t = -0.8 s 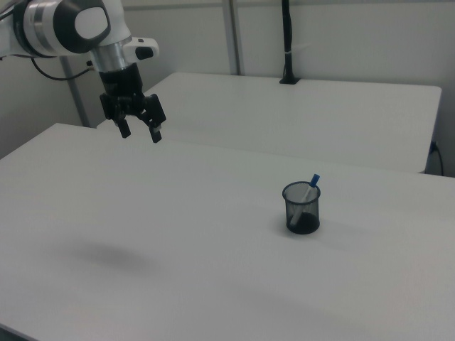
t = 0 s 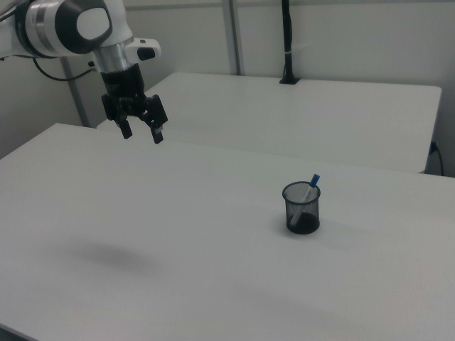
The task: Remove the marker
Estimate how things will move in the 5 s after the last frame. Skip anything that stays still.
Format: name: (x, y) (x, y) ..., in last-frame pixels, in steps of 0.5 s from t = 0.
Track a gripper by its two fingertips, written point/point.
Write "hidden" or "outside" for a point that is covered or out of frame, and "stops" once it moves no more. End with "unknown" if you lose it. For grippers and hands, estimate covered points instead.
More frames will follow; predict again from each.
blue and white marker: (304, 200) (304, 200) (304, 200) (304, 200) (304, 200) (304, 200) (305, 193) (307, 179) (309, 164) (277, 173) (241, 186)
gripper: (160, 141)/(131, 137) (183, 146)/(156, 140) (254, 156)/(227, 146) (311, 173)/(284, 161) (331, 185)/(310, 174) (326, 186)/(315, 179) (324, 183)/(318, 179) (325, 176)/(320, 173) (326, 144)/(321, 141) (297, 137)/(292, 135) (253, 159)/(247, 159)

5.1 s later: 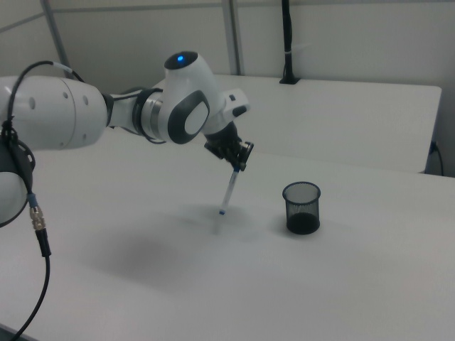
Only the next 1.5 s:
blue and white marker: (230, 189) (214, 206) (213, 212) (215, 215)
gripper: (244, 168)/(239, 167) (227, 187)/(222, 186) (229, 189)/(207, 186) (193, 155)/(165, 152)

